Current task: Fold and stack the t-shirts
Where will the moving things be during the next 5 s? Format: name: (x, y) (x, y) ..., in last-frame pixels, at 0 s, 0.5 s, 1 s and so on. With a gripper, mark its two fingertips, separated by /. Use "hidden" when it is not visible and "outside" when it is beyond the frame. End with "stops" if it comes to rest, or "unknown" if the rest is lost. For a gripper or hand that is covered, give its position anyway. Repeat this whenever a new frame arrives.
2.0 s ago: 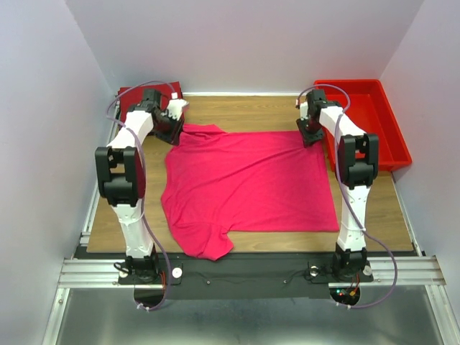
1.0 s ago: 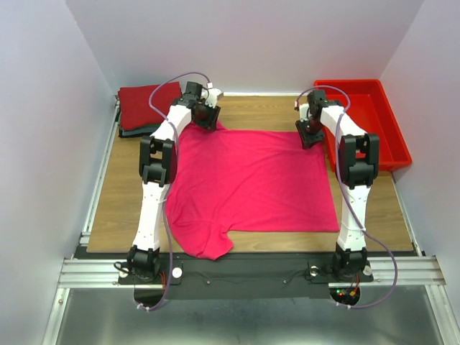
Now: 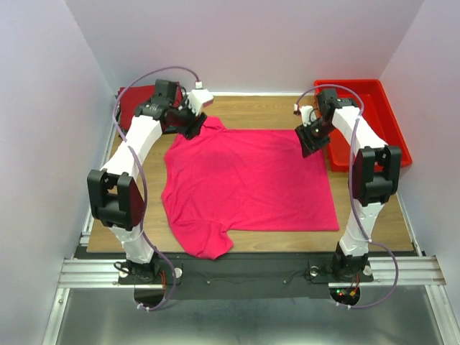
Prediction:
pink t-shirt: (243, 184) (243, 184) (241, 193) (241, 195) (241, 195) (241, 195) (241, 195) (241, 195) (232, 191) stops
robot's left gripper: (191, 125)/(199, 135) (178, 173)/(185, 179) (173, 190)/(177, 196) (187, 116)/(194, 124) (189, 120)/(198, 128) (188, 120)/(198, 128) (186, 121)/(194, 127) (181, 151)/(184, 154) (163, 153)/(168, 156) (165, 144)/(174, 149) (163, 130)/(174, 135)
robot's right gripper: (304, 157)/(312, 153) (307, 175)/(313, 172) (311, 189)/(316, 185) (307, 129)/(313, 126) (308, 141)/(316, 138) (309, 143)/(318, 139) (305, 140)/(317, 136) (304, 135)/(315, 132) (304, 137)/(313, 134) (293, 132)/(302, 131) (292, 131)/(293, 131)

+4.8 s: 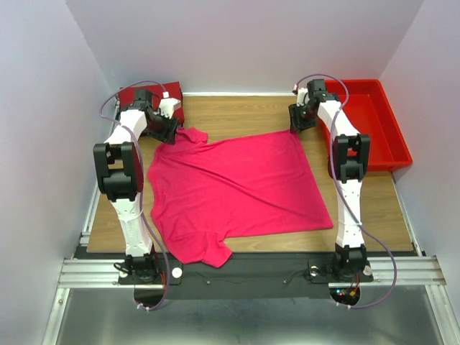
pink t-shirt: (232, 191) (233, 191) (237, 191) (240, 190) (240, 190) (240, 190) (240, 190) (239, 184) (239, 183) (239, 186) (239, 193)
robot's left gripper: (165, 138)/(175, 143) (163, 121)/(174, 126) (188, 121)/(197, 126) (190, 118)/(195, 121) (187, 121)/(195, 125) (188, 122)/(197, 126) (195, 125)/(195, 125) (190, 104)/(190, 104) (184, 113)/(184, 113) (180, 118)/(180, 118) (180, 155)/(180, 155)
robot's right gripper: (290, 132)/(299, 130) (297, 135)/(297, 135) (313, 136)/(313, 136) (315, 136)/(315, 136) (314, 136)/(314, 136) (314, 136)/(314, 136) (313, 136)/(313, 136) (310, 130)/(310, 130) (310, 123)/(310, 123) (311, 128)/(311, 128) (315, 136)/(315, 136)

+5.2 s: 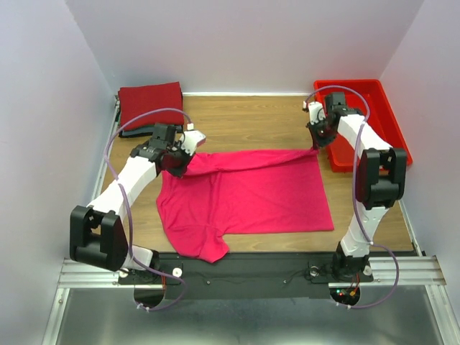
robot's left gripper: (185, 170)/(185, 170) (181, 178)/(181, 178) (184, 185)/(184, 185) (175, 170)/(181, 175) (189, 166)/(195, 170) (203, 175)/(206, 178) (210, 189)/(213, 196) (166, 150)/(171, 152) (167, 160)/(174, 161) (171, 167)/(176, 167) (173, 169)/(173, 169)
robot's right gripper: (315, 148)/(315, 148) (316, 150)/(316, 150) (316, 160)/(316, 160) (310, 152)/(320, 145) (306, 152)/(310, 150) (306, 155)/(309, 153) (307, 155)/(310, 153) (304, 146)/(309, 143) stops

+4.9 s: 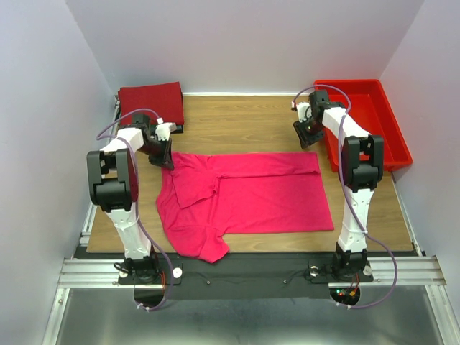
pink t-shirt: (239, 198) (239, 198) (239, 198) (239, 198) (237, 198) (235, 196) (232, 193) (230, 185) (229, 181) stops
robot's left gripper: (174, 168)/(174, 168) (169, 177)/(172, 177) (157, 154)/(165, 155) (161, 161)/(166, 161) (161, 161)/(161, 161) (159, 158)/(159, 158) (157, 149)/(157, 149) (152, 143)/(157, 144) (152, 156)/(156, 159) (155, 197)/(158, 204) (157, 203)/(160, 214)
robot's right gripper: (303, 148)/(308, 145) (303, 150)/(309, 147) (303, 150)/(310, 146) (301, 155)/(309, 150) (303, 149)/(313, 143) (304, 152)/(312, 147) (306, 148)/(306, 148) (299, 142)/(308, 136) (301, 152)/(306, 149) (311, 202)/(314, 197) (313, 213)/(316, 207)

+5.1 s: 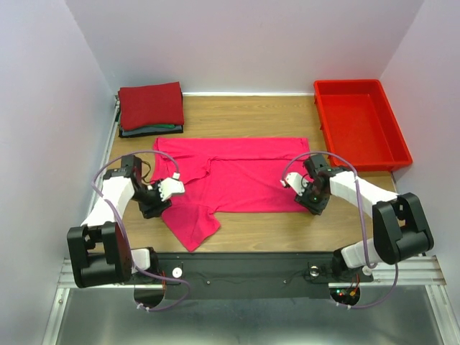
pink t-shirt: (229, 181) (230, 180) (229, 181) (229, 173) (230, 167) (230, 165) (230, 165) (229, 167) (227, 172) stops
robot's left gripper: (158, 204)/(161, 215) (169, 213)/(169, 220) (164, 214)/(164, 214) (160, 190)/(160, 190) (165, 164)/(165, 164) (166, 162)/(168, 167) (156, 178)/(160, 184) (157, 190)/(157, 190) (150, 197)/(152, 200) (163, 195)/(163, 200) (172, 206)/(173, 213)
robot's right gripper: (313, 213)/(316, 207) (316, 206)/(316, 206) (319, 204)/(319, 204) (319, 187)/(319, 187) (314, 168)/(314, 168) (308, 168)/(313, 159) (307, 175)/(314, 168) (314, 186)/(314, 186) (320, 188)/(320, 188) (312, 183)/(320, 175) (295, 181)/(300, 177)

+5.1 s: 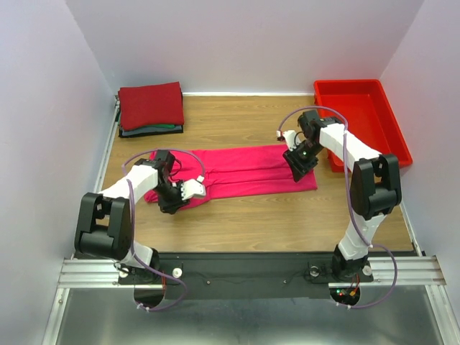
robot's left gripper: (173, 206)/(174, 213) (174, 208)/(174, 208) (180, 158)/(180, 158) (178, 139)/(180, 144) (194, 144)/(195, 147) (230, 178)/(230, 180) (230, 179)/(231, 181) (220, 169)/(221, 171) (220, 165)/(222, 167) (210, 168)/(212, 170) (183, 143)/(189, 146)
robot's right gripper: (295, 181)/(300, 177) (297, 180)/(301, 176) (297, 175)/(301, 172) (297, 176)/(303, 171) (309, 170)/(311, 168) (304, 178)/(305, 176) (300, 175)/(302, 174) (303, 172)/(307, 170) (286, 166)/(288, 165) (285, 169)/(287, 169) (287, 159)/(292, 157)

